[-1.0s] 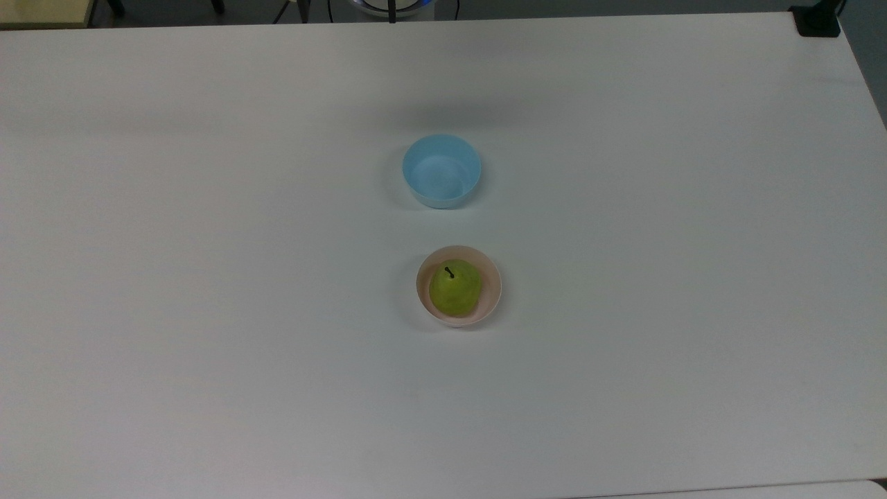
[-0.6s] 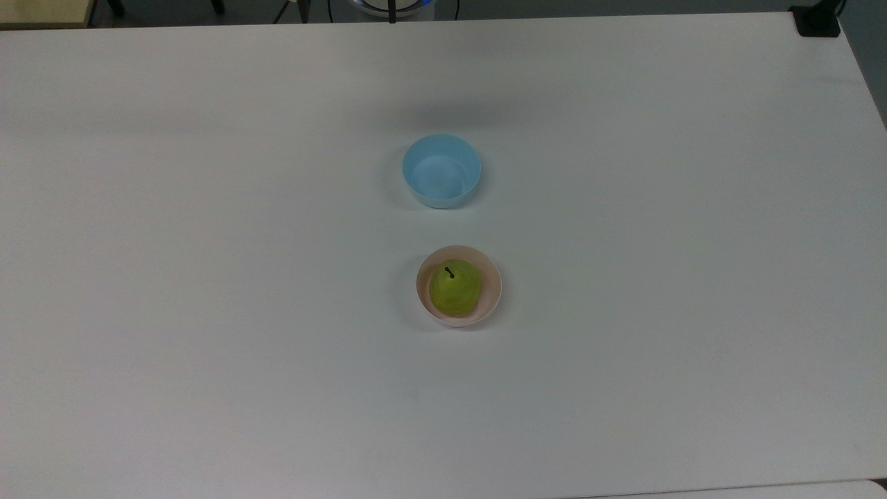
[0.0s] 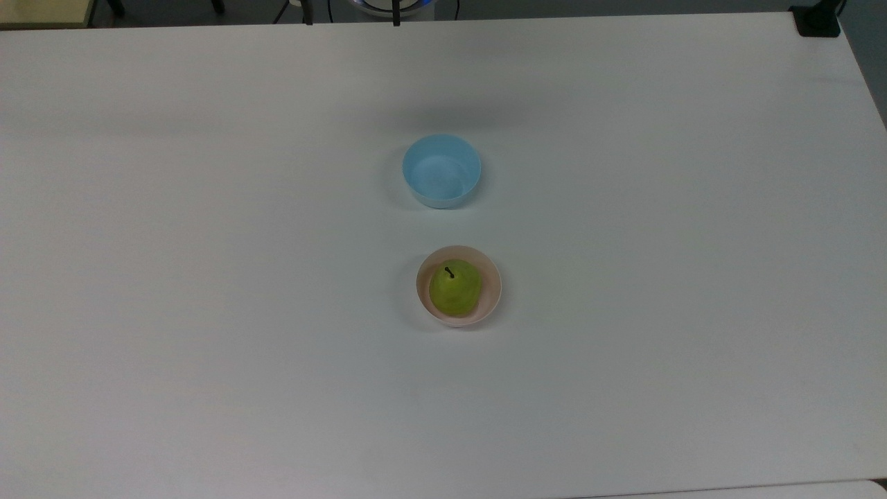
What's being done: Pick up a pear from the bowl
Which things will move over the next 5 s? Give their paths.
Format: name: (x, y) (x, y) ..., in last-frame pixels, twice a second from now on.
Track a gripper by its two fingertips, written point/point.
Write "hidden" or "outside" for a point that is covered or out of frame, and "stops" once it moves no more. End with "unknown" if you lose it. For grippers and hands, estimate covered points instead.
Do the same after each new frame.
green pear: (456, 287) (456, 287) (456, 287) (456, 287) (456, 287) (456, 287) (464, 288) (463, 281) (436, 259) (366, 241) (298, 260)
black two-finger gripper: (309, 25)/(396, 25) (323, 61)/(408, 56) (379, 149)/(459, 137) (405, 221)/(478, 209) (416, 261)/(484, 250) (431, 284)/(493, 273) (439, 292)/(491, 282) (437, 286)/(491, 276) (409, 264)/(466, 255) (335, 245)/(397, 241) (269, 263)/(329, 259)

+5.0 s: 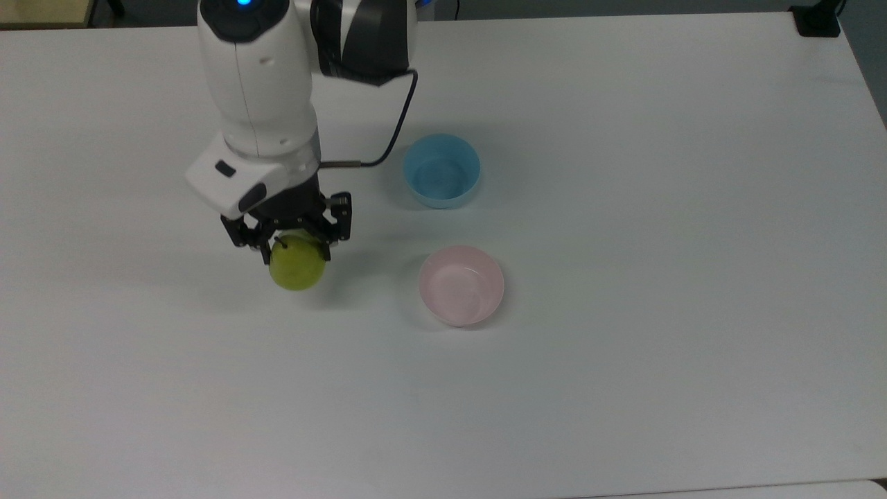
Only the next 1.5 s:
green pear: (297, 261) (309, 300) stops
black two-finger gripper: (268, 263)/(327, 259) (280, 302)/(335, 297) (269, 304)/(338, 299) (274, 255)/(352, 251)

